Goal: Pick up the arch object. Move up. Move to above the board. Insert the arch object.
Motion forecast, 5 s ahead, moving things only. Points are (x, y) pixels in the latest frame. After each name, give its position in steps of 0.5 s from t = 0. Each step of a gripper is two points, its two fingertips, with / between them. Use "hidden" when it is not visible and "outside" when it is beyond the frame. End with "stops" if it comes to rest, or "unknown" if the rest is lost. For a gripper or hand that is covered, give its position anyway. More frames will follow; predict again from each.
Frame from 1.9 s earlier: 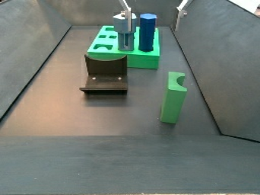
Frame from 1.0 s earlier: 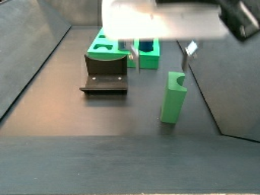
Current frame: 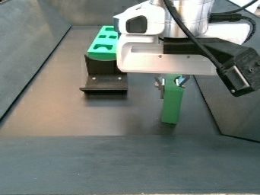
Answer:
green arch block: (172, 98) (172, 95) (174, 95) (177, 73) (180, 52) (183, 26) (190, 10) (195, 0) hidden hidden hidden
gripper: (159, 96)/(176, 96) (159, 93)/(176, 94) (161, 93)/(178, 94) (164, 77)/(183, 78) (164, 57)/(184, 58) (166, 23)/(188, 24) outside outside outside outside outside

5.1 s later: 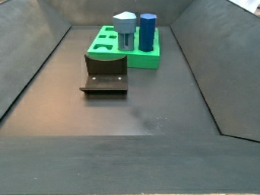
green arch block: hidden hidden hidden hidden hidden hidden hidden hidden (86, 4) (93, 18) (99, 27)
gripper: outside outside outside outside outside outside outside outside outside (92, 13)/(89, 17) (100, 21)/(97, 26)

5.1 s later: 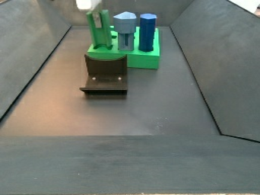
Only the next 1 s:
green arch block: (100, 28) (102, 30) (102, 36)

